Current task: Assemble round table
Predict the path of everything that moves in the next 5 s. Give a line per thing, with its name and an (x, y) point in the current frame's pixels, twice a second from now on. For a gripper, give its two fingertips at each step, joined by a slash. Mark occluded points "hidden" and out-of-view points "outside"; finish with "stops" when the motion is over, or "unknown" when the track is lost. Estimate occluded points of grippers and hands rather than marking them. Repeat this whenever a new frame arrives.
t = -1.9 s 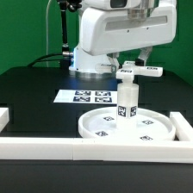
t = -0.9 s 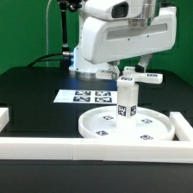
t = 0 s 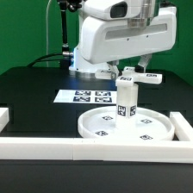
gripper: (120, 79)/(137, 75) (113, 78)/(135, 77) (115, 77)/(137, 79) (122, 76)/(139, 80) (125, 76)/(139, 81) (123, 67)/(145, 73) (122, 64)/(148, 69) (121, 67)/(155, 67) (121, 69)/(152, 66) (120, 71)/(146, 67) (114, 75)/(143, 71)

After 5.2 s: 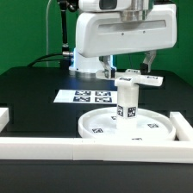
gripper: (113, 77)/(142, 73) (113, 79)/(141, 75) (118, 79)/(137, 76) (118, 79)/(137, 76) (116, 79)/(139, 78) (120, 79)/(139, 79) (123, 79)/(135, 81) (127, 79)/(132, 82) (130, 78)/(134, 83) (132, 63)/(140, 68) (132, 64)/(147, 68)

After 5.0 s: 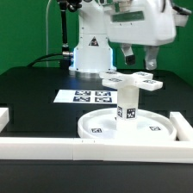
gripper: (132, 64)/(147, 68) (127, 66)/(158, 66) (124, 68)/(158, 65) (129, 68)/(157, 63) (130, 69)/(150, 64) (132, 70)/(141, 65) (134, 72)/(130, 67) (131, 76)/(124, 70) (132, 80)/(126, 73) (131, 84)/(125, 76) (129, 84)/(125, 78)

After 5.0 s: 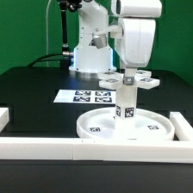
gripper: (129, 84)/(125, 78) (126, 84)/(127, 78) (118, 83)/(130, 79) (116, 83)/(137, 80) (116, 82)/(139, 81) (118, 82)/(139, 83) (122, 81)/(137, 84) (126, 81)/(134, 85) (126, 70)/(143, 74) (127, 69)/(151, 72) (124, 70)/(158, 70)

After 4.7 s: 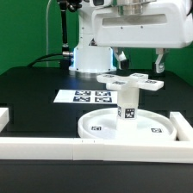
gripper: (127, 70)/(157, 71) (123, 71)/(158, 69) (122, 73)/(152, 69) (125, 73)/(145, 68) (131, 75)/(135, 69) (131, 76)/(126, 70) (130, 81)/(124, 74) (134, 83)/(126, 76) (133, 83)/(125, 76) (133, 79)/(125, 72) (135, 81)/(126, 74)

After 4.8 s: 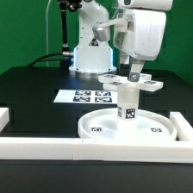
gripper: (133, 80)/(124, 73) (136, 83)/(127, 76) (134, 87)/(126, 79) (131, 85)/(126, 80) (124, 85)/(130, 81) (121, 84)/(138, 82) (119, 83)/(140, 82) (118, 83)/(141, 83) (121, 82)/(139, 84) (123, 82)/(136, 85) (122, 75)/(143, 79)

